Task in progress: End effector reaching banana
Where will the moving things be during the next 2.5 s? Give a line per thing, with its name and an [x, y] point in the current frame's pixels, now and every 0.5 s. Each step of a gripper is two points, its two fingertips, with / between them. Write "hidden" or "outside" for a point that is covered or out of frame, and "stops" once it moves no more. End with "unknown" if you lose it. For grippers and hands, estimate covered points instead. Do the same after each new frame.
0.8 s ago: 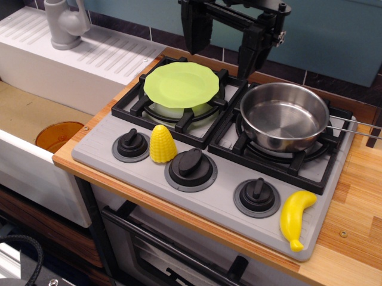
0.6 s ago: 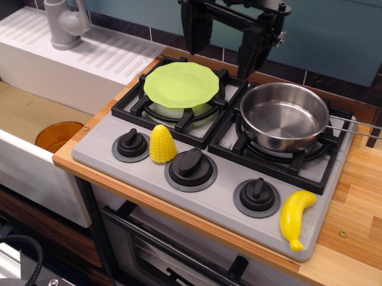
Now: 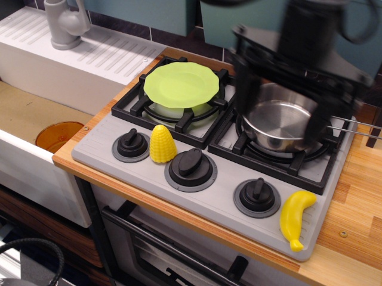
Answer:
black robot gripper: [243, 113]/[307, 145] [268, 142]/[339, 171] [268, 174]/[335, 199] [269, 203]/[332, 225] [275, 213]/[331, 237] [274, 216]/[329, 240]

